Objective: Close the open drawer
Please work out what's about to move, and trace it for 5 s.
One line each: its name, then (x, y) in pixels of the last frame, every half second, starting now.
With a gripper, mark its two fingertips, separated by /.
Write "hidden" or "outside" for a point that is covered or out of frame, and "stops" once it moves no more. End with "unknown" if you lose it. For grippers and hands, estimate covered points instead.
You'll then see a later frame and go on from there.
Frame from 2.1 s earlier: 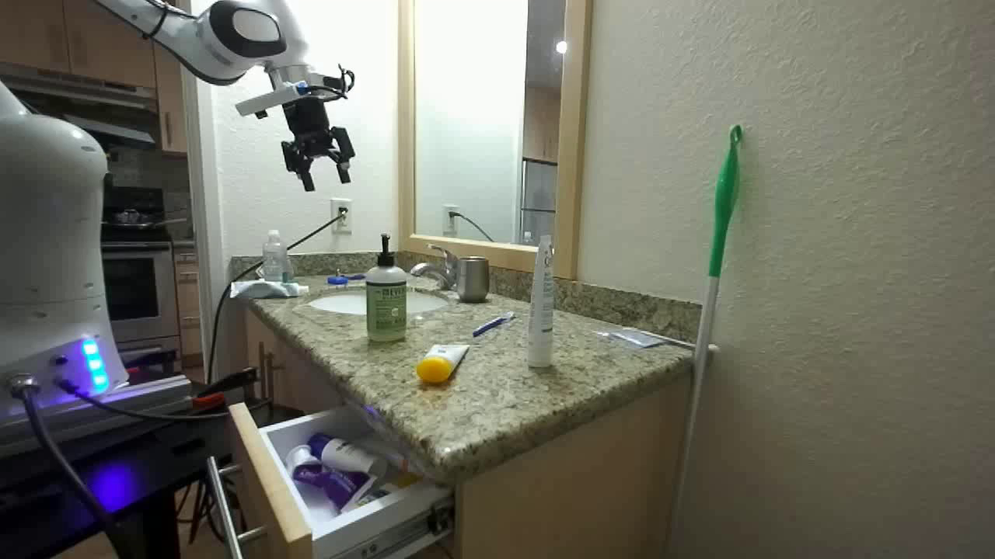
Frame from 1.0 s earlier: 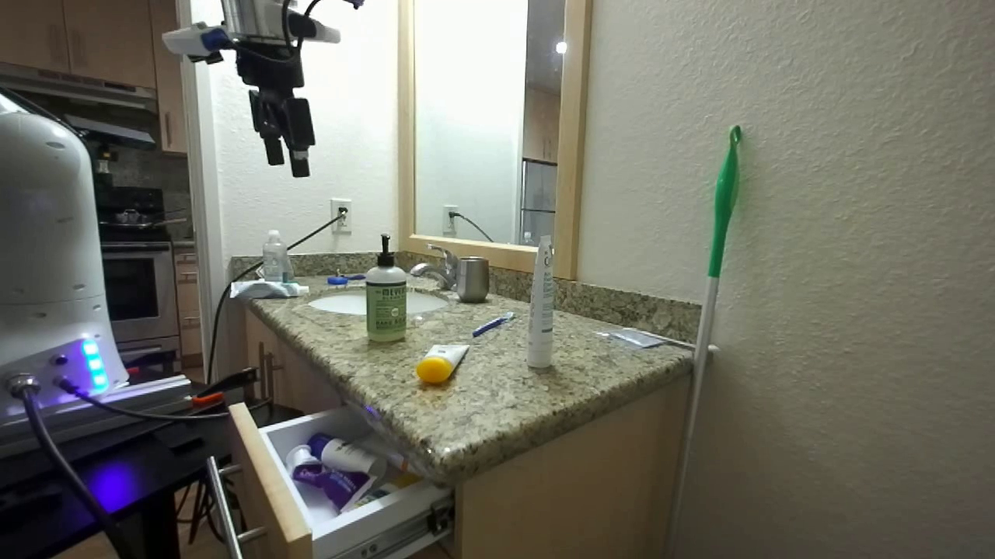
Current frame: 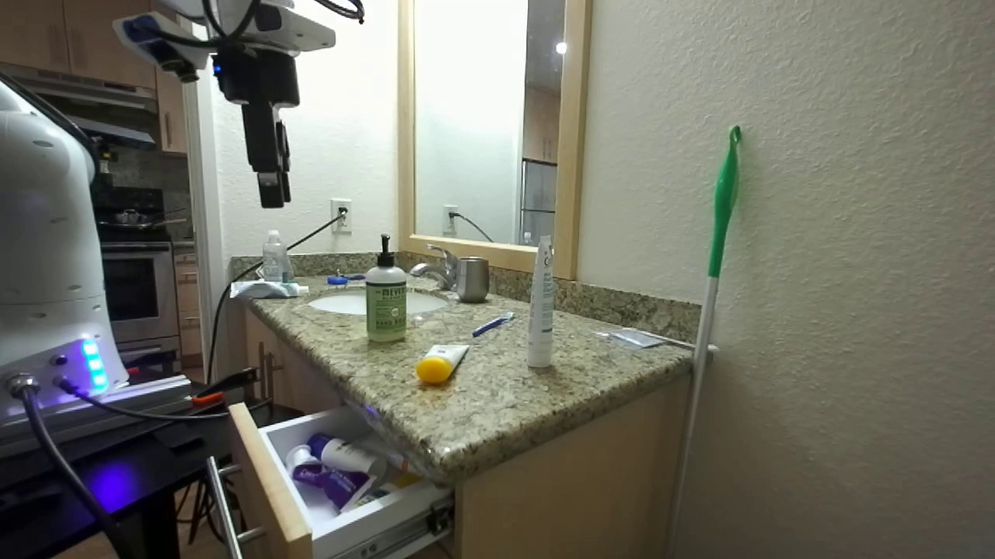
wooden drawer with metal handle: (330, 489) (330, 489) (330, 489) (330, 489) (330, 489) (330, 489) (330, 489) (340, 486) (356, 481) stops
gripper: (278, 205)/(282, 201) (207, 277)/(247, 273) (182, 385)/(246, 367) (159, 418)/(237, 401) (158, 427)/(247, 409) (88, 474)/(209, 446) (115, 477)/(225, 450) (167, 465)/(262, 442) (201, 460)/(289, 435) (251, 460)/(329, 429) (267, 466)/(341, 427)

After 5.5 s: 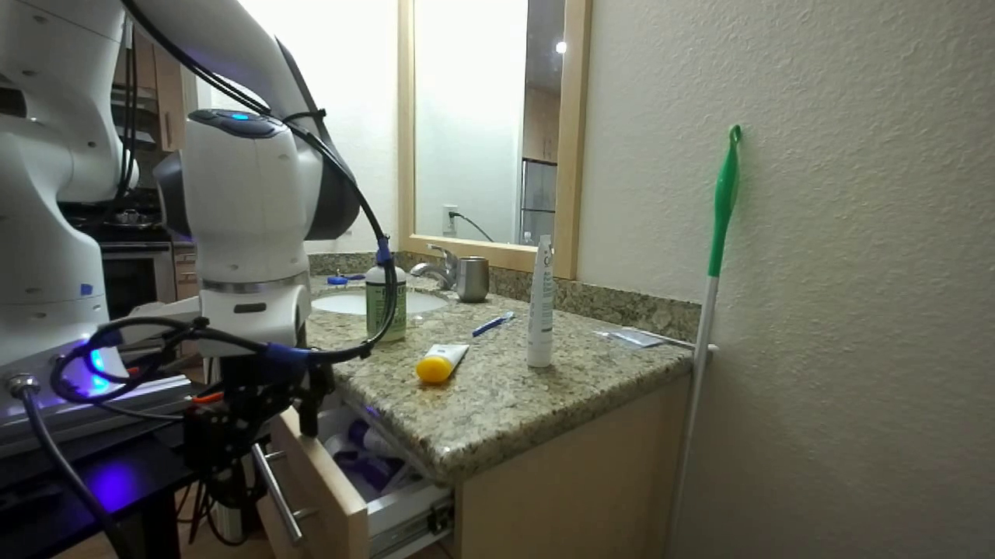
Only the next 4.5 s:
wooden drawer with metal handle: (359, 481) (342, 485) (326, 489) (313, 492) (313, 492) (316, 491) (370, 478) (380, 475) (394, 469) (407, 463)
gripper: (237, 491)/(305, 439) (178, 543)/(248, 479) (188, 538)/(245, 480) (127, 556)/(191, 488) outside/(131, 513) outside/(142, 508) (267, 514)/(302, 465) (286, 511)/(309, 467) (335, 484)/(352, 441) (261, 523)/(292, 471)

